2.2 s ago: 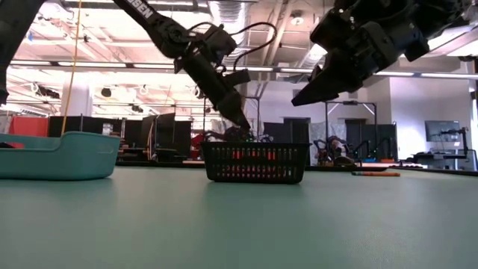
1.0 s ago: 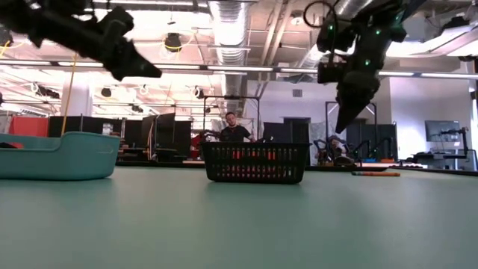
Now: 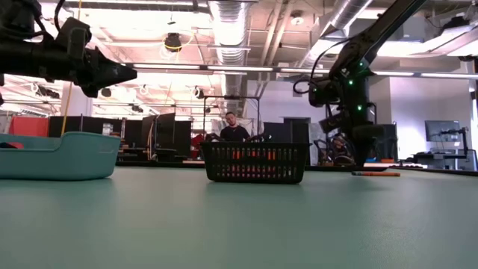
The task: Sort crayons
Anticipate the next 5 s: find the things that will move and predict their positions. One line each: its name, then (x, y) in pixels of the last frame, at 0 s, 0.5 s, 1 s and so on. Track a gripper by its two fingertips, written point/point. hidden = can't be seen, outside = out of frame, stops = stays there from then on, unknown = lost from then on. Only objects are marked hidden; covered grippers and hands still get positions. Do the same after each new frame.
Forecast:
robot's left gripper: (137, 76)/(137, 75) (133, 100)/(133, 99) stops
robot's right gripper: (359, 165)/(357, 164) (361, 168)/(359, 166) (357, 168)/(355, 167) (356, 172)/(354, 171) (351, 173)/(350, 173) (348, 166)/(348, 165) (355, 168)/(353, 166) (359, 176)/(357, 174) (351, 176)/(350, 175) (344, 171)/(343, 171) (361, 173)/(357, 171)

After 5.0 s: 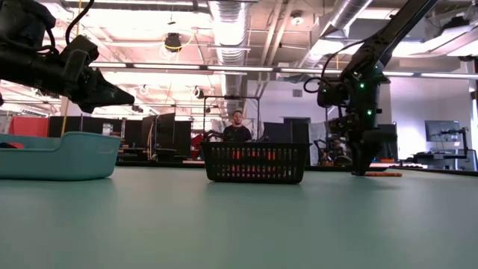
light blue crayon: (371, 173) (371, 173) (348, 152) (324, 130) (183, 69) (92, 90) (69, 92) hidden hidden hidden hidden
orange crayon: (380, 174) (380, 174) (407, 176) (433, 178) (423, 177) (406, 176) (391, 175) (383, 174) (376, 174) stops
robot's right gripper: (361, 173)/(357, 171) (363, 177)/(359, 175) (351, 174)/(351, 174) (306, 121)/(306, 121) (189, 50)/(189, 50) (81, 54)/(81, 54) (59, 59)/(59, 59) (63, 64)/(71, 67) (119, 59)/(127, 69) (340, 69)/(333, 85) outside

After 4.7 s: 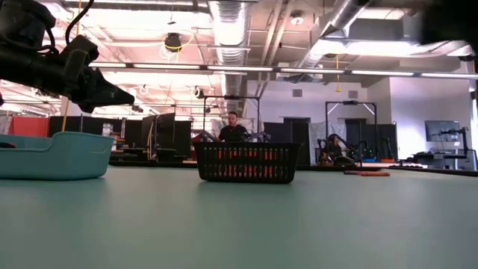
robot's right gripper: outside/(471, 79) outside outside outside outside (262, 90)/(262, 90) (249, 92)/(250, 92) (249, 92)/(251, 93) (314, 111)/(314, 112) outside outside

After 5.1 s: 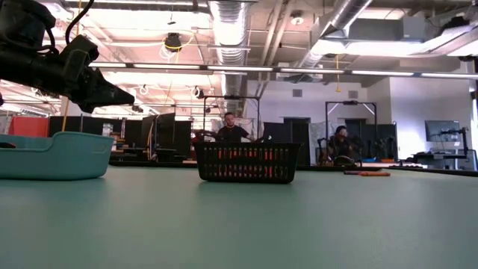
brownish orange crayon: hidden hidden hidden hidden hidden (445, 124) (264, 82) (258, 130) hidden hidden hidden
robot's right gripper: outside outside outside outside outside (428, 124)/(428, 124) (255, 67)/(255, 67) (245, 116)/(245, 116) (252, 109)/(253, 108) (322, 119)/(326, 121) (344, 161)/(348, 160)

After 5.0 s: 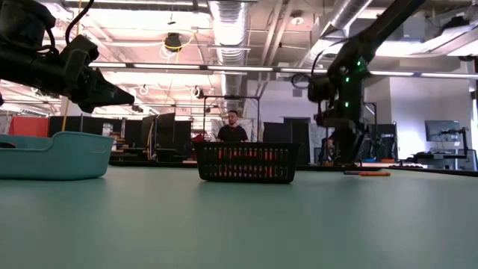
orange crayon: (374, 174) (374, 174) (374, 174) (374, 174) (374, 174) (374, 174) (374, 174) (378, 174) (386, 175) (392, 176) (392, 176)
maroon crayon: (363, 173) (363, 173) (363, 173) (363, 173) (363, 173) (363, 173) (363, 173) (355, 169) (339, 163) (321, 155) (288, 137)
robot's right gripper: (343, 158)/(347, 158) (350, 172)/(352, 170) (353, 162)/(356, 159) (358, 165)/(360, 162) (358, 165)/(360, 163) (350, 165)/(353, 163) (353, 166)/(356, 164) (356, 177)/(358, 175) (352, 176)/(352, 175) (310, 152)/(310, 152) (263, 106)/(263, 106)

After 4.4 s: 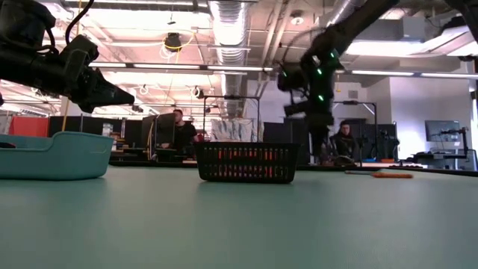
maroon crayon: (326, 158) (292, 139) (259, 121) (242, 115) hidden hidden hidden hidden hidden hidden hidden
robot's left gripper: (133, 100)/(133, 100) (133, 100)/(133, 100) (133, 100)/(133, 100) (133, 100)/(133, 100) (133, 100)/(133, 100) (133, 100)/(133, 100) (132, 100)/(133, 99) (108, 78)/(108, 78) (17, 78)/(17, 78) outside outside
robot's right gripper: (317, 159)/(317, 159) (268, 110)/(268, 110) (242, 100)/(242, 100) (234, 111)/(235, 112) (244, 113)/(246, 116) (255, 114)/(255, 114) (295, 52)/(290, 60) (315, 72)/(310, 76) (310, 78)/(308, 79) (313, 60)/(311, 64) (312, 65)/(309, 69)

